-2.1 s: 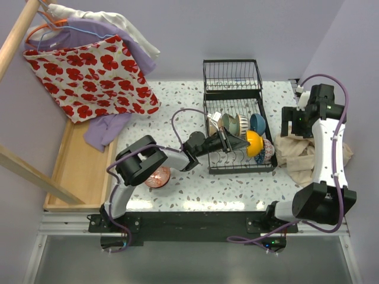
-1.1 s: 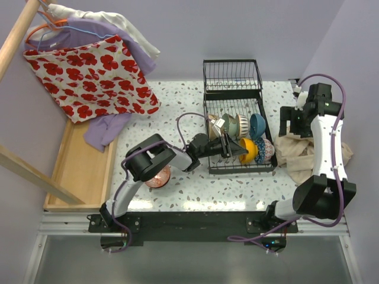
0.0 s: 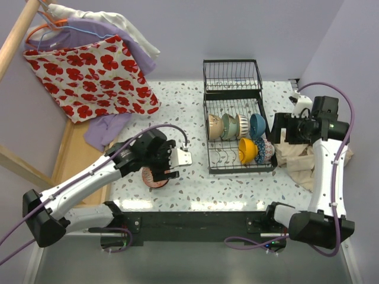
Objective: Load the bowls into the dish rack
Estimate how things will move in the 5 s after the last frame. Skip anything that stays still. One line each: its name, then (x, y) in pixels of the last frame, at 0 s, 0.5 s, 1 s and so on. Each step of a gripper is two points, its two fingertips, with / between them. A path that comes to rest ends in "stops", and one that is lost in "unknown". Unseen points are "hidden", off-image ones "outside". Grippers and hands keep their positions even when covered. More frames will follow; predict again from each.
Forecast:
blue zigzag bowl with red patterned interior: (156, 173) (156, 173) (156, 173) (156, 173) (156, 173) (156, 173) (156, 173) (156, 173) hidden (179, 134) (197, 141)
robot's left gripper: (168, 156)/(170, 175) (166, 161)/(169, 181) (170, 168)/(175, 180) (171, 171)/(174, 178) (168, 165)/(173, 177) (164, 165)/(169, 180) (166, 171)/(170, 186) (166, 177)/(167, 179) (161, 175)/(161, 175) (174, 155)/(174, 155) (194, 138)/(194, 138)
robot's right gripper: (268, 139)/(287, 139) (265, 142)/(283, 142) (265, 142)/(283, 142) (265, 142)/(282, 143) (264, 142)/(282, 143) (264, 138)/(281, 138) (263, 137)/(279, 138) (263, 137)/(279, 138) (262, 137)/(278, 139) (264, 134)/(280, 136) (272, 123)/(292, 124)

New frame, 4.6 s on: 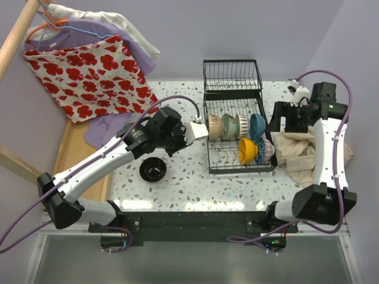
blue zigzag bowl with red patterned interior: (179, 134) (203, 143) (223, 151) (235, 143) (235, 148) (235, 151) (232, 152) stops
robot's left gripper: (184, 146)/(184, 146) (201, 139)/(201, 139) (222, 153)/(222, 153) (234, 139)/(234, 139) (233, 141)/(233, 141) (233, 145)/(233, 145) (231, 144)/(232, 143) (217, 140)/(227, 132) (186, 152)/(195, 160) (160, 169)/(165, 183) (154, 181)/(155, 186)
robot's right gripper: (267, 129)/(285, 130) (273, 123)/(292, 124) (273, 130)/(293, 131) (273, 134)/(292, 135) (273, 139)/(292, 141) (273, 139)/(292, 141) (272, 141)/(291, 142) (272, 136)/(291, 138) (268, 134)/(286, 134) (266, 135)/(283, 135) (264, 135)/(282, 135)

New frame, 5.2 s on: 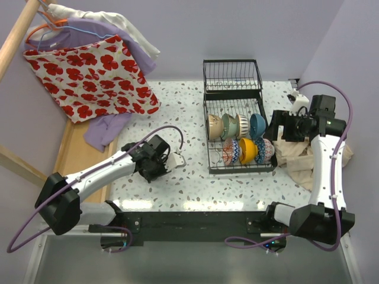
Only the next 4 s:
tan bowl with black interior: (152, 168) (190, 143) (214, 143) (217, 142) (216, 146) (217, 151) stops
robot's left gripper: (155, 178)/(155, 178) (190, 152)/(190, 152) (211, 152)/(211, 152) (214, 142)/(214, 142) (213, 145)/(213, 145) (212, 149)/(214, 148) (200, 138)/(208, 135) (191, 117)/(202, 132) (200, 90)/(208, 112)
robot's right gripper: (264, 136)/(281, 137) (266, 136)/(283, 137) (273, 135)/(293, 135) (275, 142)/(295, 142) (274, 145)/(294, 145) (274, 147)/(294, 147) (273, 147)/(293, 146) (272, 138)/(295, 141) (278, 135)/(301, 140)

